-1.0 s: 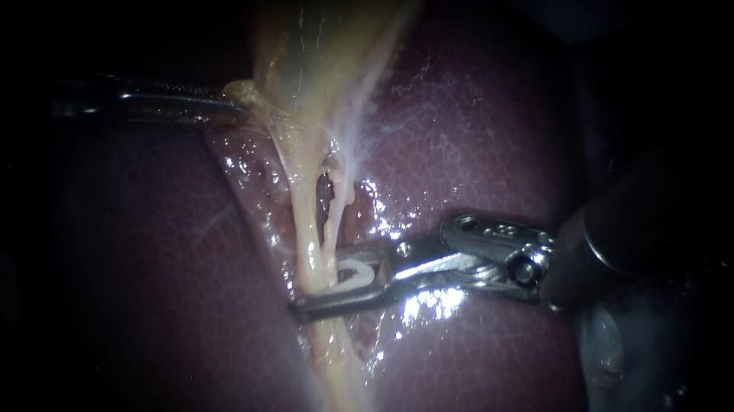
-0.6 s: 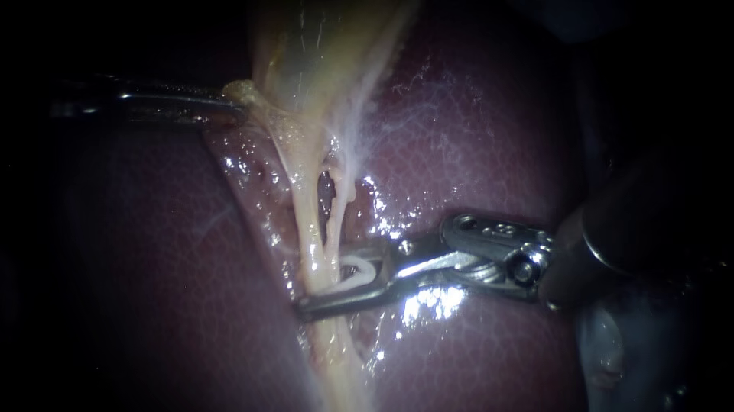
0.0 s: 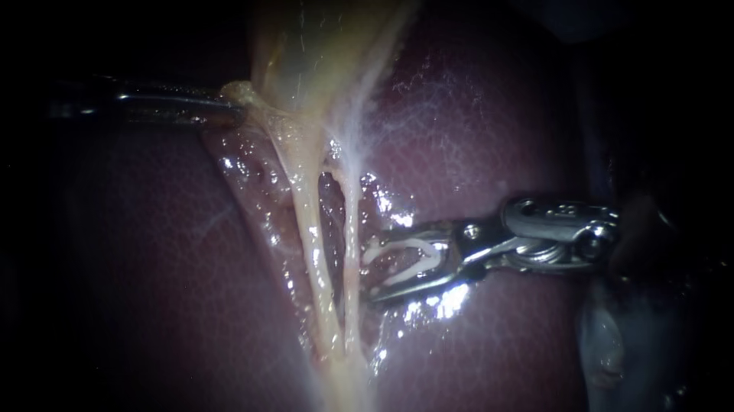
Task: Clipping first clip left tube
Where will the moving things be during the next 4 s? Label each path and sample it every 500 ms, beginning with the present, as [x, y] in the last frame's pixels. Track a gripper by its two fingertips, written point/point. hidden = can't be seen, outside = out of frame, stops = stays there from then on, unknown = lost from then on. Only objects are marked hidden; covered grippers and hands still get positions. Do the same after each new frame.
white surgical clip: [404, 263] [404, 270] [372, 285] [363, 285] [353, 287] [335, 299] [321, 316] stops
right gripper: [367, 243]/[366, 298] [369, 249]/[367, 313] [337, 263]/[332, 328] [331, 264]/[325, 323] [321, 266]/[317, 326] [302, 280]/[302, 340] [281, 303]/[293, 359] [278, 310]/[286, 352] [276, 314]/[282, 349]

